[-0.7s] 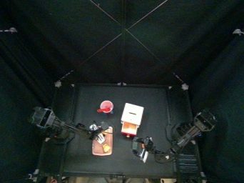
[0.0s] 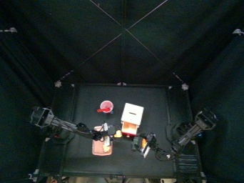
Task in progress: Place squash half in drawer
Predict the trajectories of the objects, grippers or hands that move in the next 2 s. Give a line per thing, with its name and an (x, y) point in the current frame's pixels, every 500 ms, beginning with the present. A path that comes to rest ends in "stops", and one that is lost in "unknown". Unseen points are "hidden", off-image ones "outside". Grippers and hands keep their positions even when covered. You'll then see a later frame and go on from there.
yellow squash half: (118, 134) (125, 131) (128, 130) stops
robot's left gripper: (114, 135) (124, 132) stops
robot's right gripper: (137, 141) (142, 143) stops

